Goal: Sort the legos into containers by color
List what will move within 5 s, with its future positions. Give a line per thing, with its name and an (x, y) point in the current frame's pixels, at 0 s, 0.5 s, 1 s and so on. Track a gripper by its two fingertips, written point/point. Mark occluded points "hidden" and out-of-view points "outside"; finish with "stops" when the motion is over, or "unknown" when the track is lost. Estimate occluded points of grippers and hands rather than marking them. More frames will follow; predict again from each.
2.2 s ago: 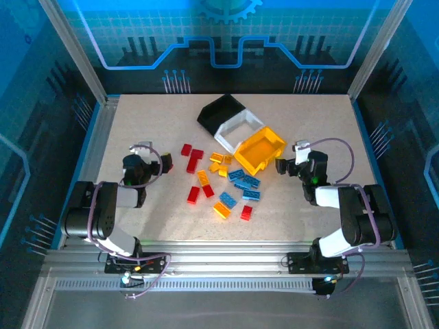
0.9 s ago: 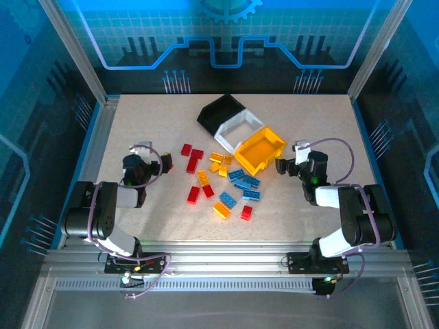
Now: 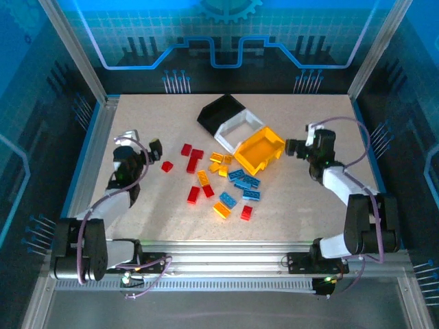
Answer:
robot's left gripper: (131, 145)/(154, 140) (125, 160)/(147, 149) (137, 170)/(159, 160) (158, 175)/(179, 168) (169, 181)/(191, 175) (176, 184)/(197, 177) (177, 189)/(197, 182) (178, 195)/(197, 186) (175, 197)/(194, 187) stops
robot's right gripper: (291, 142)/(314, 143) (293, 144)/(314, 154) (284, 156)/(305, 166) (277, 166)/(300, 173) (271, 170)/(294, 176) (259, 172)/(282, 176) (246, 187)/(270, 185) (242, 191)/(265, 188) (239, 200)/(261, 194) (242, 213)/(261, 211) (241, 211)/(258, 211)

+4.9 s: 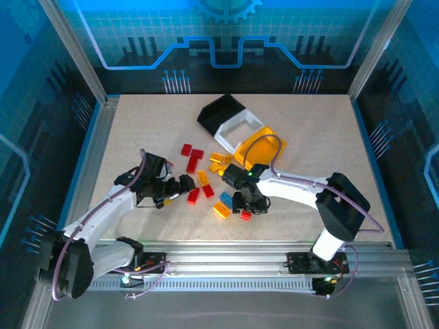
red lego brick: (246, 213) (248, 213) (248, 212) (249, 210) (257, 178) (263, 148) (261, 143) (259, 146) stops
robot's left gripper: (173, 199)/(193, 188) (173, 200)/(192, 189) (173, 200)/(192, 189) (172, 200)/(192, 189) (173, 197)/(192, 186) (174, 190)/(193, 178) (171, 192)/(190, 179) (170, 192)/(189, 180) (170, 192)/(188, 179) (168, 191)/(186, 177) (166, 192)/(184, 179)
robot's right gripper: (240, 211)/(257, 211) (244, 212)/(259, 212) (248, 213)/(260, 213) (247, 212)/(255, 212) (244, 178)/(253, 179) (262, 144)/(269, 147) (257, 142)/(264, 144) (255, 142)/(263, 145) (253, 142)/(265, 146) (249, 138)/(263, 142) (240, 160)/(255, 159)

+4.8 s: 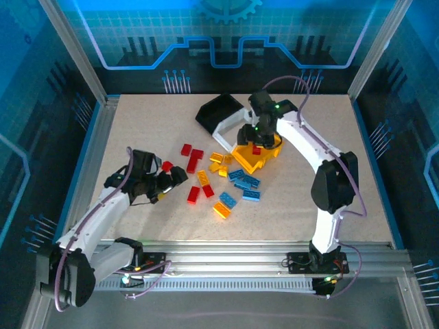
blue lego brick: (251, 195) (251, 195) (251, 195) (251, 195) (249, 198) (246, 199) (247, 199) (249, 199) (249, 197) (250, 181) (255, 157)
robot's right gripper: (242, 144)/(257, 146) (243, 176)/(261, 174) (245, 189)/(264, 186) (242, 194)/(260, 190) (239, 205)/(257, 200) (239, 204)/(255, 199) (243, 202)/(254, 199) (245, 201)/(253, 199) (245, 199)/(253, 197) (242, 186)/(249, 185) (255, 152)/(262, 153)

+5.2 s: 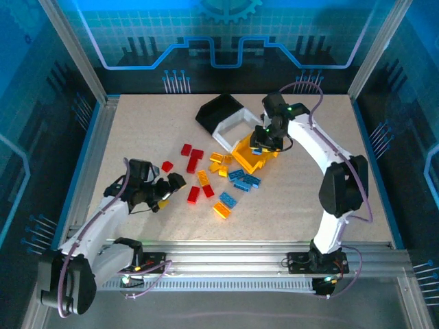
blue lego brick: (258, 147) (254, 143) (255, 147) (250, 144) (243, 138) (235, 132) stops
robot's right gripper: (253, 147)/(260, 149) (249, 143)/(256, 145) (249, 147)/(257, 149) (248, 143)/(255, 145) (237, 122)/(248, 126) (245, 144)/(259, 145) (230, 201)/(242, 193) (227, 203)/(237, 195) (230, 200)/(240, 192) stops

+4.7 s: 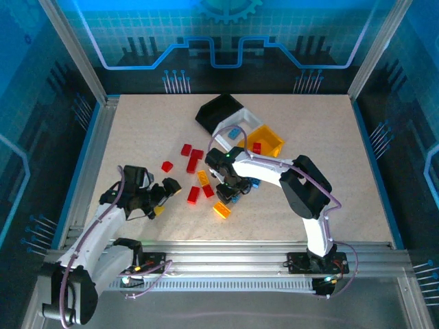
blue lego brick: (231, 196) (231, 195) (232, 194) (232, 194) (232, 194) (233, 195) (230, 189) (230, 172) (235, 126) (230, 136) (230, 137)
robot's right gripper: (228, 200)/(238, 193) (230, 199)/(238, 192) (226, 187)/(234, 181) (227, 194)/(239, 186) (228, 199)/(241, 190) (229, 199)/(238, 192) (229, 200)/(235, 195) (226, 172)/(232, 170) (233, 125)/(239, 127) (230, 126)/(242, 131) (228, 149)/(243, 150)

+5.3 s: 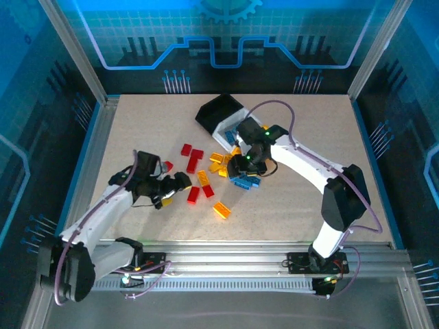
long red lego brick: (193, 195) (193, 195) (193, 195) (189, 195) (195, 186) (232, 150) (259, 140) (263, 150) stops
robot's left gripper: (172, 199)/(190, 186) (177, 199)/(195, 195) (183, 198)/(198, 198) (186, 197)/(194, 198) (188, 189)/(196, 187) (234, 151)/(241, 148) (256, 142)/(263, 139) (251, 150)/(264, 145) (190, 149)/(204, 142) (156, 178)/(170, 168) (154, 178)/(169, 168)
robot's right gripper: (232, 175)/(247, 174) (234, 189)/(248, 187) (238, 183)/(253, 183) (238, 184)/(253, 185) (261, 176)/(274, 180) (273, 185)/(285, 191) (275, 185)/(287, 192) (272, 179)/(284, 185) (219, 181)/(235, 177) (202, 190)/(216, 182) (202, 196)/(213, 189)

